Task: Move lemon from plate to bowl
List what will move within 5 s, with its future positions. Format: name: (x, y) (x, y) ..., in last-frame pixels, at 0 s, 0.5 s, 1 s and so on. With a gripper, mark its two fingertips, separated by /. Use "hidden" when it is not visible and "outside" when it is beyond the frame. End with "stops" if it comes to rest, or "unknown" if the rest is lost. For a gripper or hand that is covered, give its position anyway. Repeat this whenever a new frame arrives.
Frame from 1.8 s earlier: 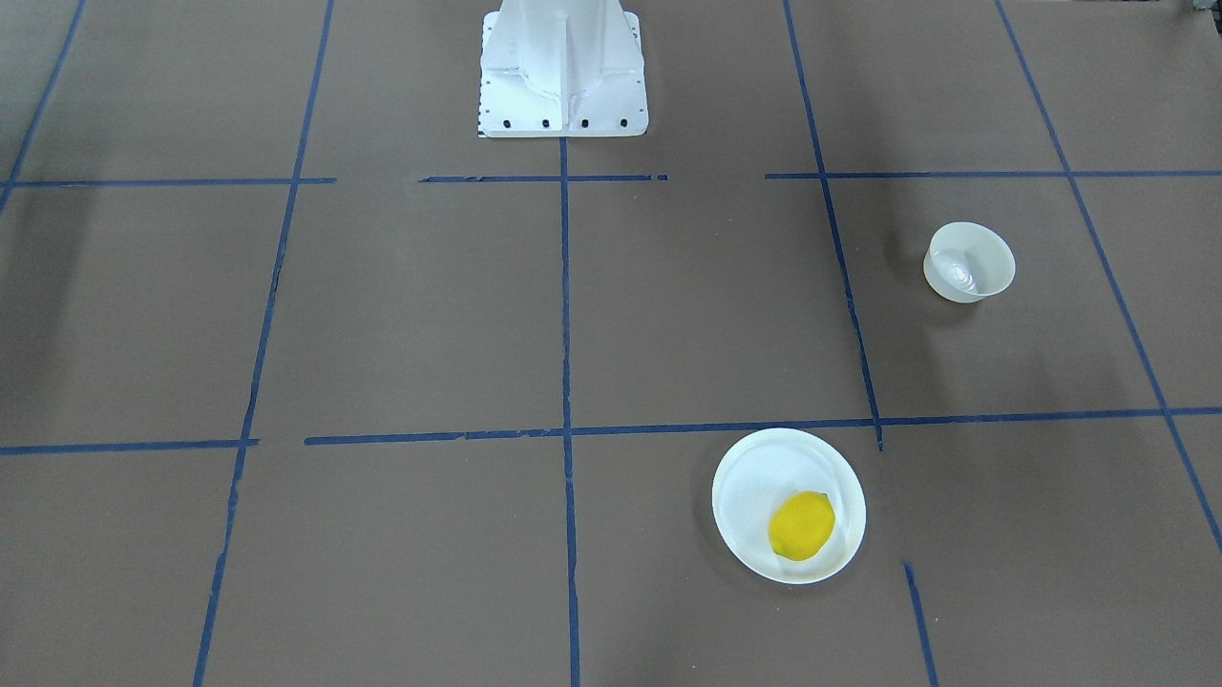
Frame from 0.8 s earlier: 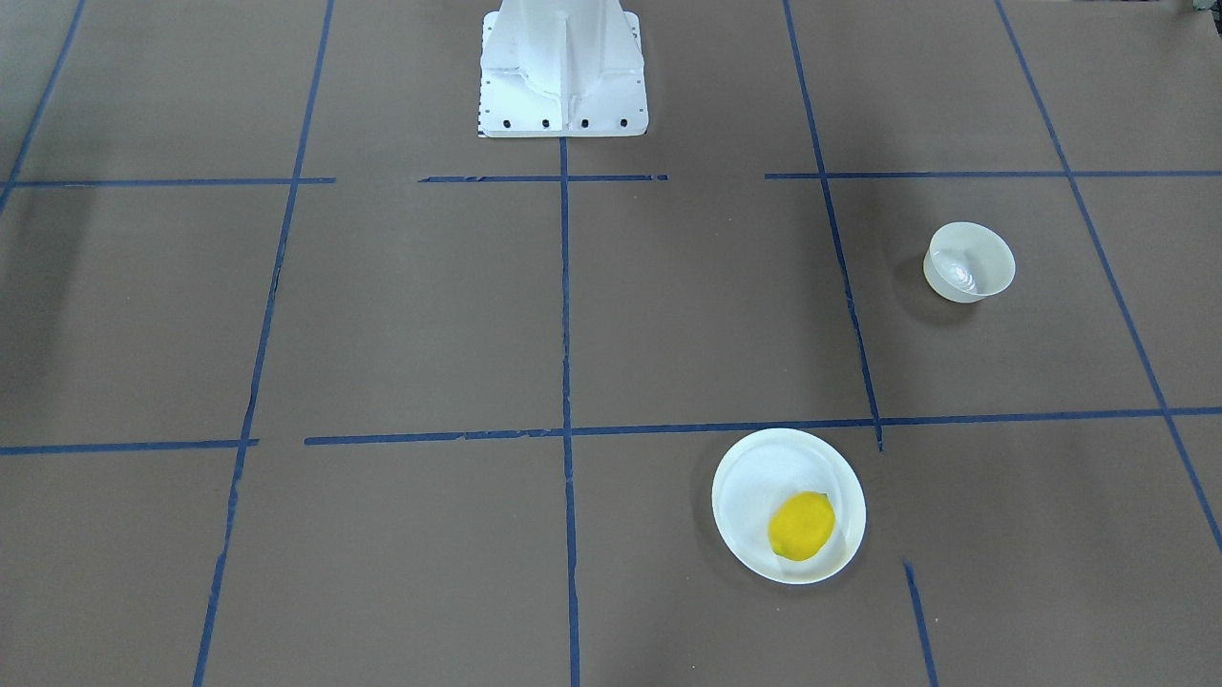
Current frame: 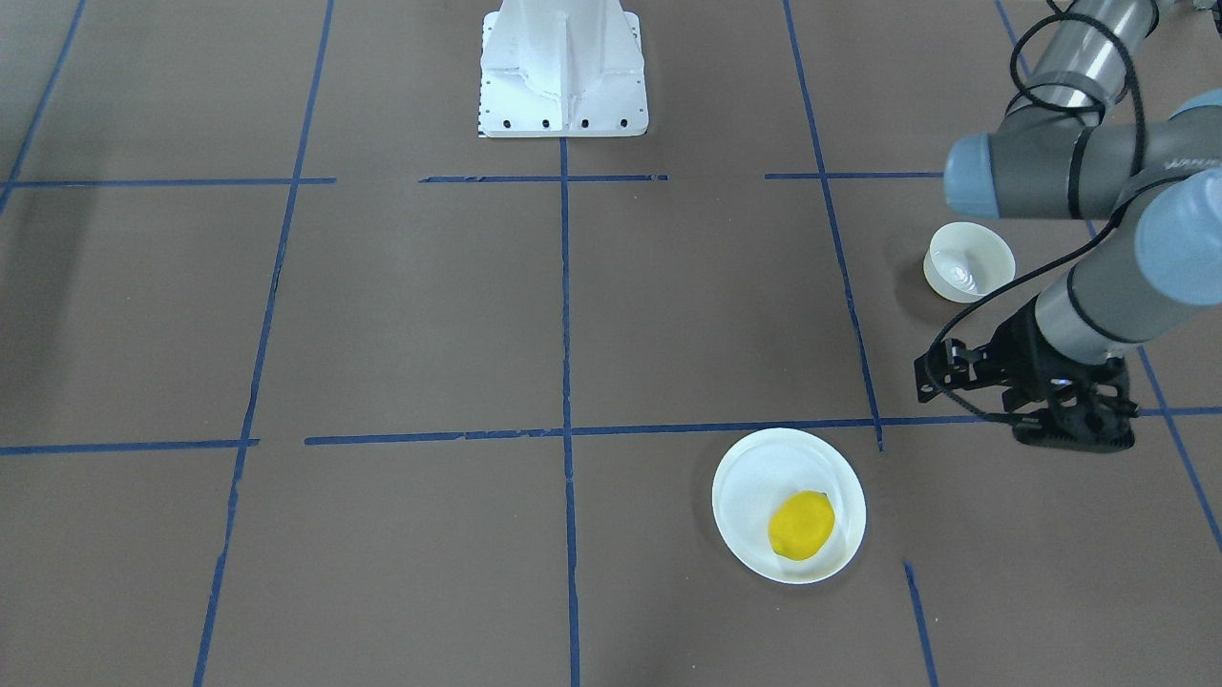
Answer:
yellow lemon: (802, 525) (802, 525) (802, 525) (800, 529) (798, 532) (811, 544) (825, 556) (879, 484) (947, 381) (1016, 278) (1009, 239)
robot's left gripper: (1002, 407)/(923, 397) (890, 501)/(810, 497) (842, 517)/(766, 513) (836, 526)/(764, 521) (828, 530)/(757, 523) (823, 532)/(756, 525) (831, 546)/(779, 541) (884, 507)/(830, 503) (966, 375)/(915, 371) (1038, 271)/(991, 271) (1013, 238)/(972, 240)

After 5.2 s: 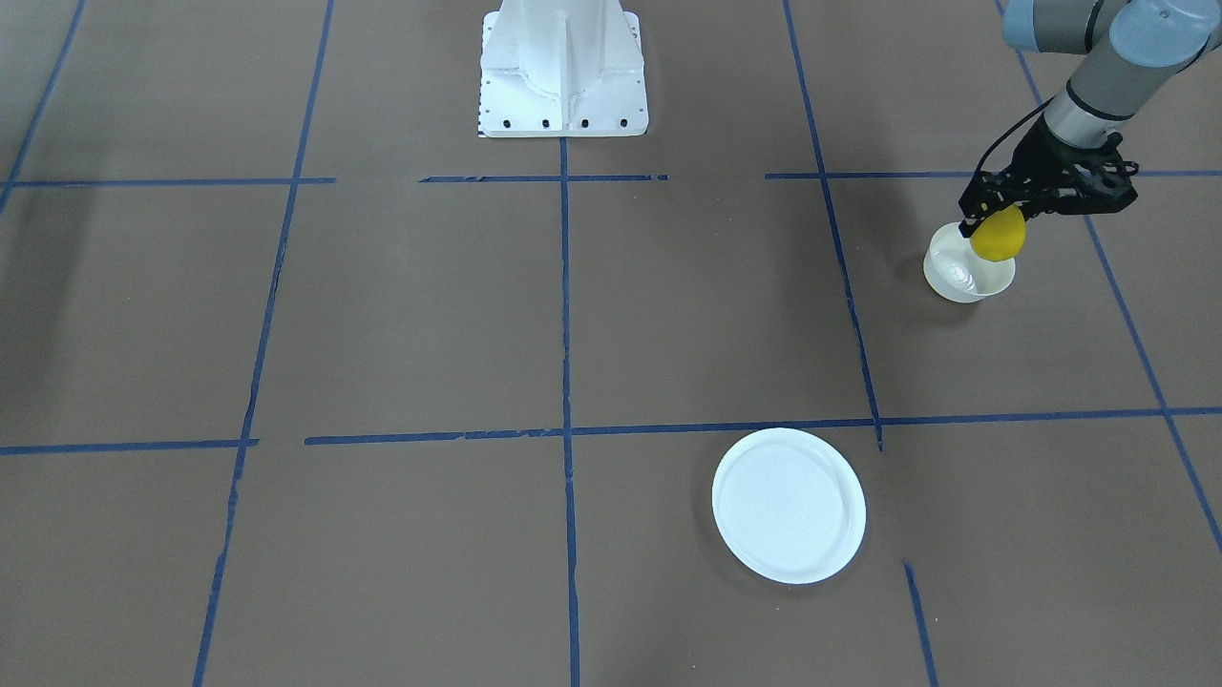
yellow lemon: (997, 233) (986, 246) (976, 258) stops
robot's left gripper: (1003, 236)/(962, 238) (1007, 236)/(950, 237) (1005, 233)/(947, 229) (1080, 248)/(1013, 233) outside/(1163, 213) outside outside outside outside outside outside

